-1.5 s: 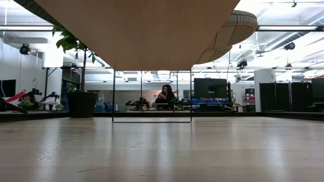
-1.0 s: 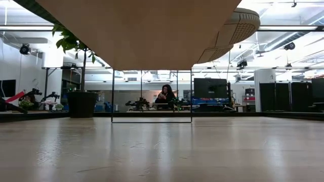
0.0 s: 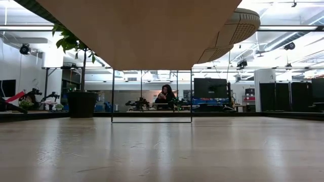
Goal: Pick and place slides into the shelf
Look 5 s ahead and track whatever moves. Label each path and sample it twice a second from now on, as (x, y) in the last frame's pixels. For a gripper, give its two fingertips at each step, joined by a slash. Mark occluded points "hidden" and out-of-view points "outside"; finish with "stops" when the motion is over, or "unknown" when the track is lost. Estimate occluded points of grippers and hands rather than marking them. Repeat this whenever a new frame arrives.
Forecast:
robot's right gripper: outside outside outside outside outside outside outside outside outside (248, 1)/(248, 1) (257, 17)/(257, 17)

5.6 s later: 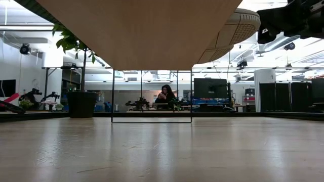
robot's left gripper: outside outside outside (77, 0)/(77, 0) (77, 24)/(77, 24) (87, 37)/(87, 37) (88, 54)/(88, 54) (89, 49)/(89, 49) (88, 53)/(88, 53) stops
robot's right gripper: (256, 15)/(256, 15) (256, 22)/(256, 22) (256, 23)/(256, 23) (256, 25)/(256, 25) (256, 24)/(256, 24) (255, 24)/(255, 24) (255, 30)/(255, 30) (243, 44)/(243, 44) (252, 48)/(252, 48) (254, 50)/(254, 50) (253, 57)/(253, 57)

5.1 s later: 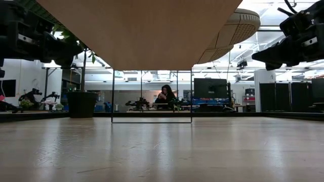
robot's left gripper: (86, 54)/(86, 54) (86, 55)/(86, 55) (90, 58)/(90, 58) stops

